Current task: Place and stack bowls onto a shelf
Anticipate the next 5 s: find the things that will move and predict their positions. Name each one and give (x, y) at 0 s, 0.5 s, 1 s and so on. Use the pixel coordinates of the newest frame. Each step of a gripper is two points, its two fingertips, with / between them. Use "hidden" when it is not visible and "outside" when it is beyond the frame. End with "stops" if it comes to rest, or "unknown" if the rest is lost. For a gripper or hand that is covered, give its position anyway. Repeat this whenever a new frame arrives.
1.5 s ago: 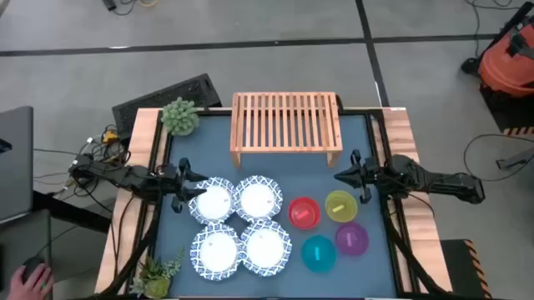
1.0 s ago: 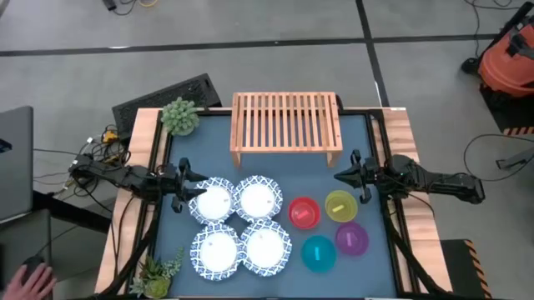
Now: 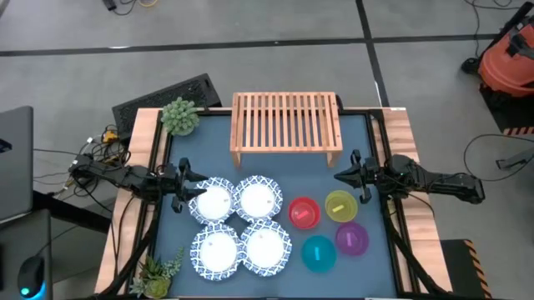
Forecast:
robot's left gripper: (208, 180)/(207, 191) (208, 180)/(207, 191) (208, 180)/(207, 191) (208, 180)/(207, 191) (208, 181)/(206, 190) (207, 173)/(206, 177) (203, 161)/(202, 162) (180, 135)/(173, 137) (197, 137)/(200, 141) (195, 175)/(204, 178) (209, 189)/(217, 193)
robot's right gripper: (335, 177)/(334, 176) (335, 177)/(334, 176) (335, 177)/(334, 176) (335, 177)/(334, 176) (335, 177)/(334, 176) (335, 176)/(334, 175) (340, 166)/(340, 165) (376, 137)/(375, 136) (335, 145)/(335, 143) (316, 155)/(316, 154) (297, 187)/(298, 183)

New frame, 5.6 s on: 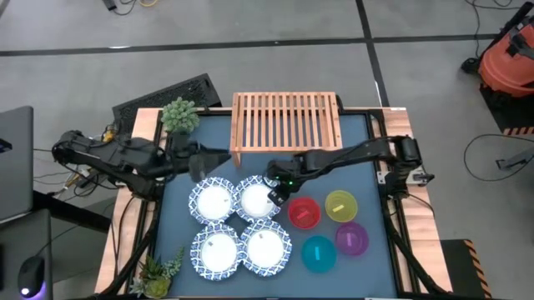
blue and white patterned bowl: (258, 199) (258, 199) (258, 199) (258, 199) (260, 199) (264, 196) (265, 186) (260, 146) (260, 109) (255, 115) (256, 118)
robot's left gripper: (229, 150)/(231, 154) (225, 138)/(223, 147) (228, 151)/(226, 163) (231, 147)/(231, 158) (230, 142)/(231, 151) (229, 135)/(231, 142) (229, 132)/(231, 139) (231, 134)/(234, 141) (231, 135)/(234, 142) stops
robot's right gripper: (276, 196)/(283, 190) (276, 190)/(283, 184) (276, 189)/(283, 184) (273, 189)/(280, 184) (275, 188)/(277, 186) (281, 183)/(281, 183) (281, 176)/(282, 175) (280, 119)/(281, 119) (280, 101)/(281, 101) (273, 108)/(274, 108) (273, 107)/(277, 106)

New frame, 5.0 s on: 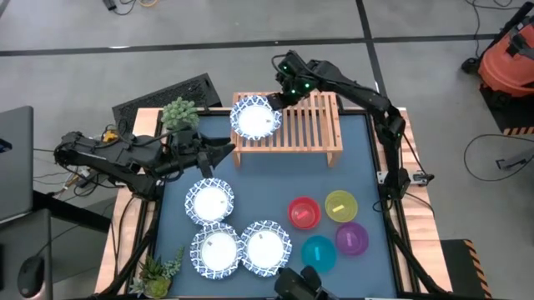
robot's left gripper: (231, 139)/(235, 145) (230, 147)/(235, 154) (221, 159)/(227, 164) (225, 135)/(229, 140) (205, 130)/(196, 146) (225, 138)/(226, 147) (217, 132)/(221, 137) stops
robot's right gripper: (273, 107)/(277, 106) (280, 92)/(286, 89) (298, 115)/(304, 110) (276, 155)/(282, 149) (257, 171)/(263, 166) (257, 182)/(263, 178) (242, 199)/(247, 194) (231, 198)/(235, 192) (229, 193)/(235, 186) stops

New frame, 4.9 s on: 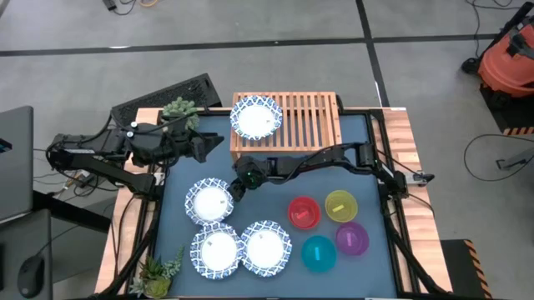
blue and white patterned bowl: (209, 202) (220, 195) (204, 195) (198, 197) (198, 197) (198, 197) (198, 197) (184, 197) stops
robot's left gripper: (218, 134)/(223, 137) (218, 134)/(224, 137) (218, 135)/(224, 138) (218, 134)/(224, 138) (218, 135)/(224, 140) (219, 138)/(224, 142) (219, 137)/(224, 142) (219, 138)/(224, 143) (203, 148)/(211, 152) (191, 167)/(199, 173) (195, 178)/(201, 186)
robot's right gripper: (226, 190)/(233, 183) (229, 197)/(235, 190) (230, 193)/(236, 185) (224, 187)/(230, 179) (219, 196)/(217, 183) (222, 207)/(215, 197) (220, 202)/(214, 192) (213, 195)/(211, 190) (229, 180)/(229, 179) (258, 162)/(258, 161) (276, 165)/(276, 164)

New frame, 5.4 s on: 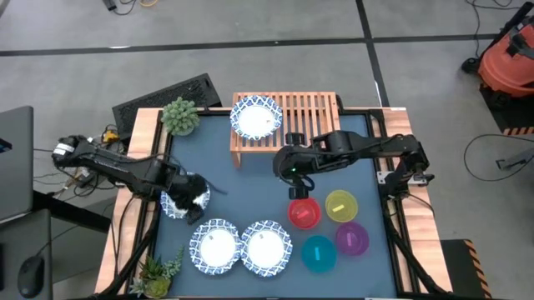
blue and white patterned bowl: (185, 196) (185, 196) (185, 196) (195, 195) (210, 194) (229, 195) (235, 198) (237, 200) (240, 179) (259, 111) (262, 96)
robot's left gripper: (195, 211)/(200, 218) (186, 217)/(190, 226) (181, 216)/(185, 223) (191, 217)/(191, 217) (201, 220)/(201, 220) (211, 202)/(211, 202) (215, 207)/(215, 207) (218, 206)/(218, 206) (223, 189)/(220, 198) (216, 166)/(218, 182) (208, 150)/(214, 164)
robot's right gripper: (281, 170)/(281, 168) (280, 164)/(280, 163) (279, 163)/(279, 162) (280, 155)/(280, 153) (270, 170)/(269, 160) (267, 179)/(261, 167) (259, 190)/(251, 179) (257, 188)/(257, 188) (263, 168)/(263, 167) (283, 106)/(283, 106) (280, 104)/(280, 104)

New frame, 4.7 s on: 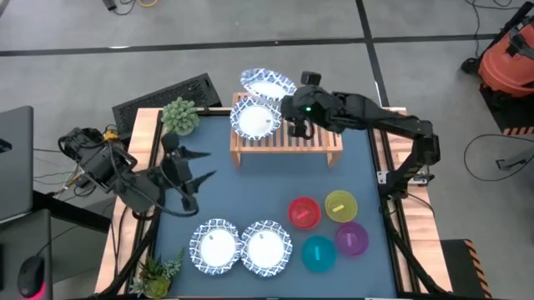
blue and white patterned bowl: (268, 85) (259, 102) (258, 108) (252, 115) stops
robot's left gripper: (212, 155)/(217, 170) (207, 150)/(214, 164) (205, 147)/(212, 161) (204, 146)/(211, 160) (203, 146)/(210, 160) (203, 145)/(210, 159) (203, 145)/(210, 159) (201, 141)/(209, 154) (200, 141)/(209, 153) (201, 141)/(209, 154) (207, 151)/(214, 163)
robot's right gripper: (287, 98)/(287, 98) (277, 113)/(277, 113) (276, 120)/(276, 120) (269, 125)/(269, 125) (270, 122)/(270, 120) (271, 122)/(271, 116) (275, 125)/(276, 112) (275, 135)/(278, 120) (260, 137)/(264, 124) (259, 134)/(264, 121) (289, 159)/(291, 145)

